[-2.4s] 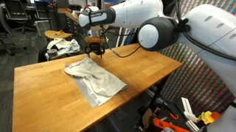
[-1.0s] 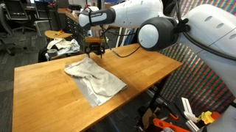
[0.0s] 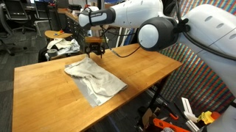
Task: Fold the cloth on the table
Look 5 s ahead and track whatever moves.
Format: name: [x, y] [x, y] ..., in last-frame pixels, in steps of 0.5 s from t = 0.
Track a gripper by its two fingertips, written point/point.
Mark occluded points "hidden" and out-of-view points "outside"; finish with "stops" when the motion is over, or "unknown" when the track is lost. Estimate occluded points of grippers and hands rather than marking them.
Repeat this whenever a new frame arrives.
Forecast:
gripper: [101, 58]/[90, 59] [101, 58]/[90, 59] [101, 58]/[90, 59] [101, 58]/[90, 59] [101, 58]/[90, 59] [101, 58]/[90, 59] [92, 55]/[81, 54] [91, 56]/[80, 57] [92, 62]/[81, 65] [94, 62]/[83, 64] [98, 61]/[88, 62]

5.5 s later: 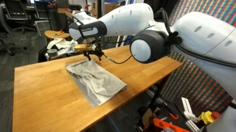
gripper: [101, 60]/[91, 60] [103, 60]/[94, 60] [105, 60]/[96, 59] [107, 59]/[100, 58] [105, 56]/[96, 54] [97, 55]/[86, 54] [95, 60]/[84, 62] [96, 58]/[85, 59] [100, 57]/[90, 58] [109, 58]/[98, 61] [107, 65]/[95, 68]

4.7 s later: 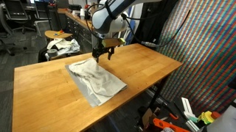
gripper: [109, 59]/[98, 62] [104, 67]/[92, 70] [100, 63]/[88, 65] [102, 63]/[98, 64] [99, 64]/[97, 64] [101, 66]/[99, 67] [103, 68]/[102, 68] [103, 65]/[101, 66] [105, 64]/[103, 65] [108, 63]/[107, 64] [110, 61]/[108, 62]

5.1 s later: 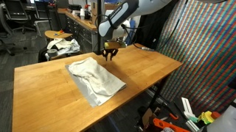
gripper: [111, 60]/[107, 61] [108, 60]/[97, 60] [95, 62]/[81, 64] [87, 53]/[72, 58] [88, 60]/[74, 67] [87, 58]/[75, 63] [85, 62]/[73, 65] [80, 65]/[73, 66] [78, 66]/[76, 67] [81, 64]/[79, 64] [84, 63]/[82, 63]

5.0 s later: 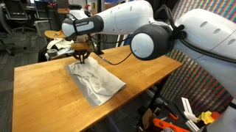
gripper: [84, 63]/[82, 63] [84, 62]/[81, 63] [85, 61]/[83, 61] [89, 60]/[86, 60] [97, 56]/[88, 58] [101, 54]/[91, 55] [105, 58]/[96, 60] [106, 58]/[97, 60] [109, 58]/[99, 60] [107, 64]/[95, 67] [96, 68]/[82, 72]

